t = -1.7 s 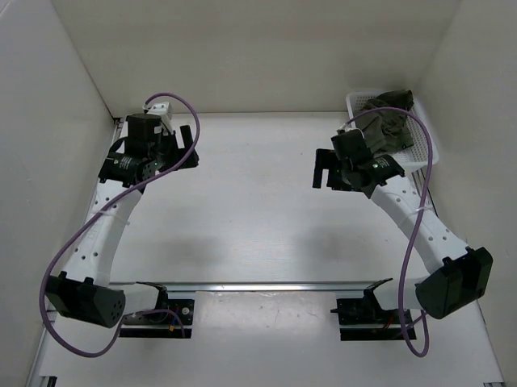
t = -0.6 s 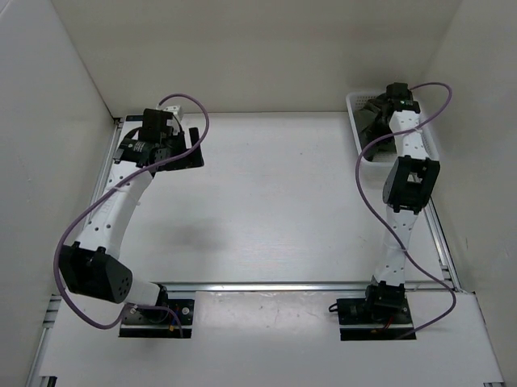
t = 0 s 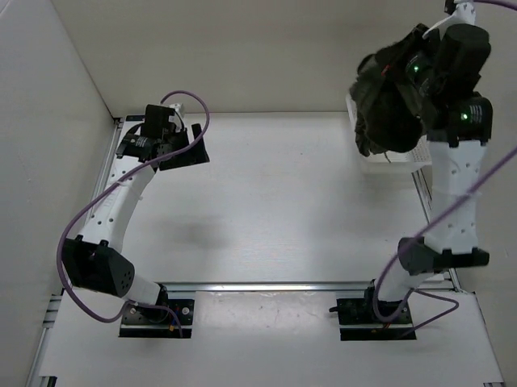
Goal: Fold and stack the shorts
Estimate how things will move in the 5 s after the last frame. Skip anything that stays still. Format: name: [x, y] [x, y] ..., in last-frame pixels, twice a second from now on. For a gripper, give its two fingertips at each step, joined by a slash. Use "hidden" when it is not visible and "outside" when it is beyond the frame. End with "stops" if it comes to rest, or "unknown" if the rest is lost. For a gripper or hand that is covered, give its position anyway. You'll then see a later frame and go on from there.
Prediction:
olive green shorts: [391, 101] [280, 220] [263, 238] [257, 226] [247, 198] [249, 179] [260, 208] [266, 209] [272, 210] stops
robot's left gripper: [181, 164]/[207, 159] [159, 154]/[185, 143] [191, 227]/[214, 218] [221, 242]/[221, 242] [202, 170]/[202, 170] [175, 99]/[182, 96] [197, 179]/[221, 170] [235, 251]/[260, 248] [261, 261]/[282, 263] [248, 217]/[248, 217] [253, 234]/[276, 242]
robot's right gripper: [379, 52]/[379, 52] [297, 132]/[316, 134] [285, 200]/[310, 197] [281, 243]/[284, 242] [286, 168]/[286, 168] [330, 146]/[330, 146] [315, 183]/[319, 183] [331, 192]/[331, 192] [343, 196]/[343, 196] [336, 192]/[336, 192] [333, 189]/[333, 189]

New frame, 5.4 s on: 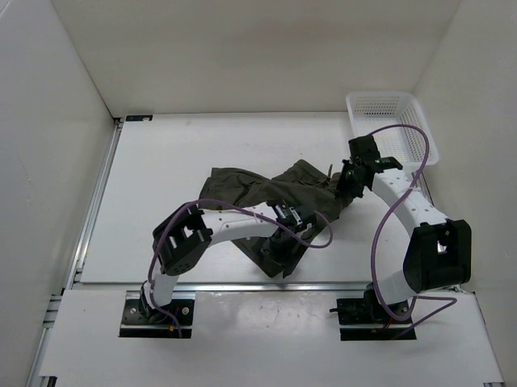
olive green shorts: [273, 210] [273, 199] [271, 159] [266, 154] [271, 192] [271, 192] [271, 190] [270, 183] [271, 185] [274, 190] [275, 190]
robot's left gripper: [262, 262]/[284, 275] [268, 264]/[268, 264] [213, 121]/[213, 121] [184, 168]/[195, 164] [188, 223]/[203, 215] [197, 240]/[213, 231] [206, 225]/[206, 225] [199, 210]/[199, 210] stops
robot's right gripper: [337, 194]/[337, 194] [337, 194]/[337, 194] [328, 125]/[328, 125] [324, 168]/[331, 170] [340, 215]/[340, 215] [321, 226]/[333, 238] [326, 226]/[326, 226] [332, 208]/[334, 210] [327, 200]/[344, 210] [327, 210]/[341, 218] [333, 234]/[333, 234]

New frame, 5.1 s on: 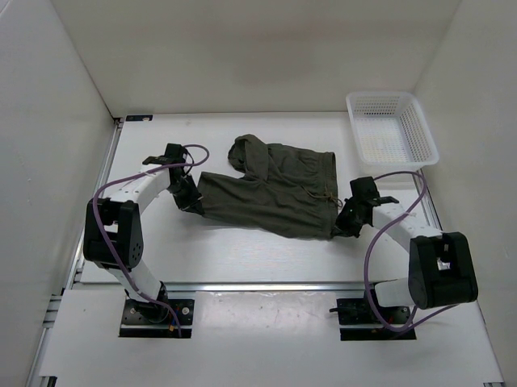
olive green shorts: [275, 190] [271, 184] [269, 181] [271, 183] [272, 185] [274, 185] [277, 186] stops
robot's left gripper: [202, 212]/[202, 212] [202, 211]/[202, 211] [204, 209]/[204, 209] [210, 208]/[210, 208] [211, 208]/[211, 208] [210, 208]/[210, 208] [211, 211]/[211, 211] [218, 215]/[218, 215] stops
robot's right gripper: [333, 232]/[333, 232] [339, 207]/[339, 207] [329, 192]/[337, 195] [328, 193]/[344, 202] [322, 218]/[336, 227] [328, 202]/[328, 202] [340, 216]/[340, 216] [331, 208]/[331, 208] [338, 193]/[351, 200] [332, 226]/[346, 235] [335, 218]/[338, 220]

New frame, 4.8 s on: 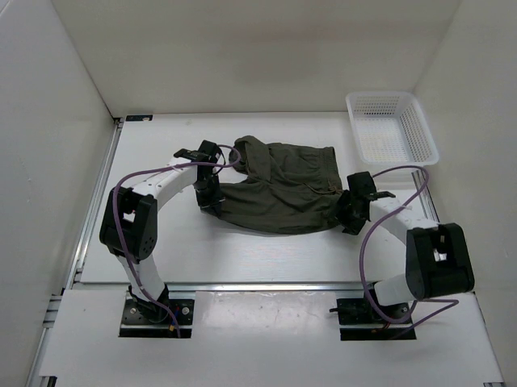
olive green shorts: [281, 188] [283, 180] [291, 157] [301, 167] [279, 212] [274, 177] [263, 119] [265, 162] [271, 187] [271, 180] [271, 163]
robot's left gripper: [219, 214]/[219, 214] [219, 214]/[219, 214] [206, 161]/[206, 161] [186, 141]/[186, 141] [194, 189]/[194, 189] [196, 159]/[196, 159] [169, 81]/[169, 81] [197, 216]/[197, 216] [199, 216]/[199, 216] [199, 210]/[199, 210] [201, 193]/[201, 193]
robot's right gripper: [330, 221]/[343, 230] [338, 214]/[338, 214] [344, 162]/[344, 162] [356, 152]/[356, 152] [341, 201]/[341, 201] [332, 167]/[332, 167] [330, 80]/[330, 80] [327, 213]/[335, 218] [326, 222]/[337, 234] [326, 219]/[326, 219] [337, 186]/[337, 186]

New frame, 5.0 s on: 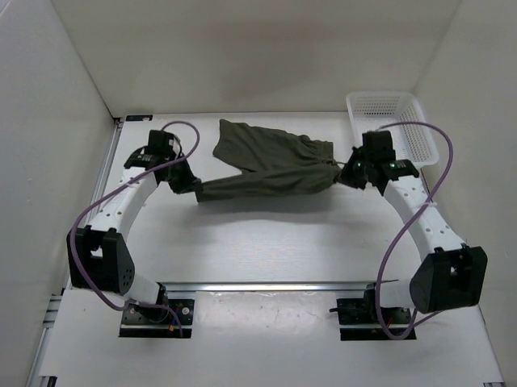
olive green shorts: [271, 163] [274, 187] [275, 202] [275, 202] [265, 203] [255, 200] stops
robot's left gripper: [201, 188]/[201, 188] [188, 202]/[207, 191] [213, 160]/[232, 153] [230, 161]/[231, 161] [210, 148]/[210, 148] [187, 163]/[195, 159] [194, 151]/[210, 142] [204, 143]/[219, 134] [219, 138]/[219, 138] [206, 139]/[206, 139] [205, 141]/[205, 141]
robot's right gripper: [337, 179]/[337, 179] [340, 210]/[358, 220] [335, 180]/[340, 182] [329, 164]/[336, 168] [326, 166]/[335, 170] [311, 157]/[323, 160] [308, 146]/[320, 150] [309, 155]/[323, 158] [313, 159]/[322, 161] [314, 160]/[326, 162] [311, 150]/[328, 155]

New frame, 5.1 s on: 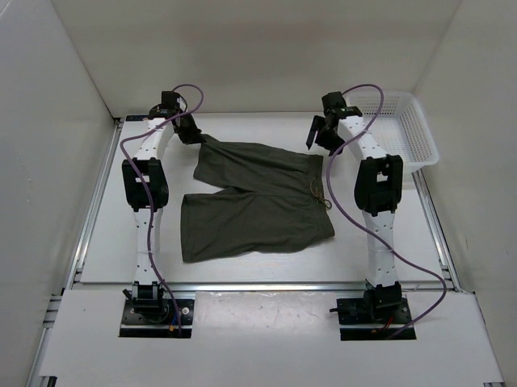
olive green shorts: [255, 201] [255, 201] [255, 201] [255, 201] [257, 189] [257, 186] [255, 199] [253, 208] stops
robot's left gripper: [204, 141]/[204, 141] [204, 141]/[204, 141] [204, 141]/[204, 141] [205, 141]/[205, 141] [203, 128]/[203, 128] [196, 117]/[196, 117] [188, 168]/[188, 168] [180, 227]/[194, 217] [183, 238]/[199, 226] [195, 228]/[195, 228] [190, 222]/[193, 220]
robot's right gripper: [311, 149]/[329, 154] [319, 150]/[330, 153] [315, 159]/[326, 161] [319, 158]/[319, 158] [323, 143]/[323, 143] [326, 138]/[326, 138] [329, 177]/[329, 177] [329, 215]/[344, 218] [321, 212]/[338, 218] [321, 225]/[334, 233] [328, 218]/[328, 218]

